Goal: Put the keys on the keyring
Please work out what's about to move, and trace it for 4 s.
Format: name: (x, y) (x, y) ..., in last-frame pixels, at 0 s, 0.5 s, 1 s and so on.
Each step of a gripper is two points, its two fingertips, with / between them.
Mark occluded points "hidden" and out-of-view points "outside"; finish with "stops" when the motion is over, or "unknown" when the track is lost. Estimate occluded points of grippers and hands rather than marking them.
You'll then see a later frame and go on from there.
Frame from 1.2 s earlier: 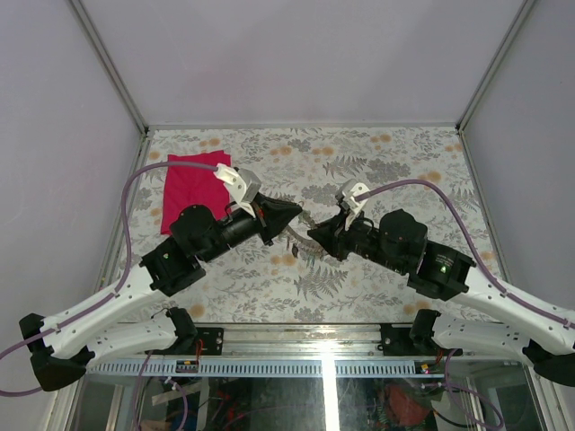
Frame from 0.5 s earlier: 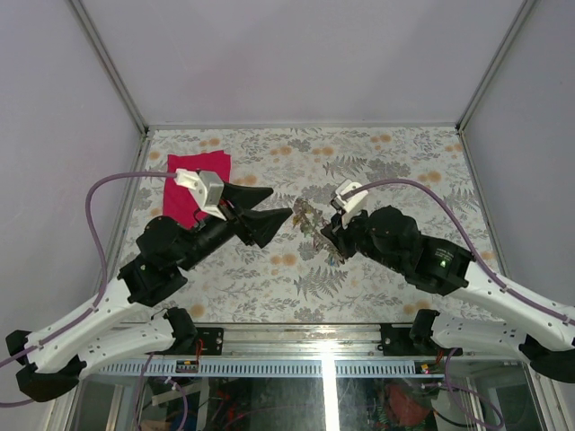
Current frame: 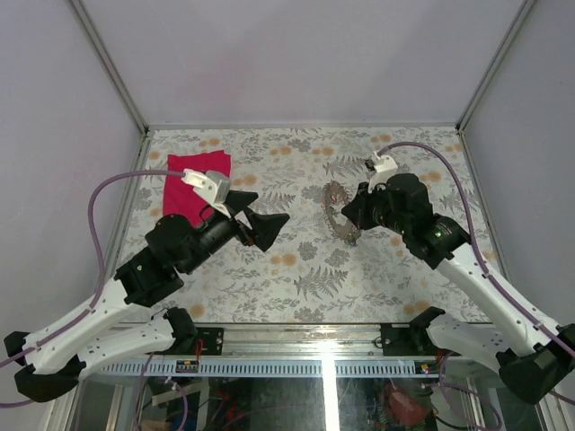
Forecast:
large metal keyring with tagged keys: (341, 213) (319, 218) (312, 216) (314, 222) (327, 228) (333, 232) stops
robot's left gripper: (262, 196)/(290, 215) (258, 209)/(289, 221) (267, 219)/(297, 230) (257, 216)/(289, 223) (251, 212)/(284, 219) (252, 213)/(285, 219) (243, 203)/(276, 208) (198, 216)/(230, 215) (191, 230)/(223, 228)
robot's right gripper: (344, 210)/(344, 210) (332, 215)/(332, 215) (324, 211)/(324, 211) (322, 208)/(326, 215) (337, 212)/(354, 222) (348, 221)/(373, 229) (375, 207)/(405, 206) (394, 230)/(425, 227) (400, 232)/(430, 231)

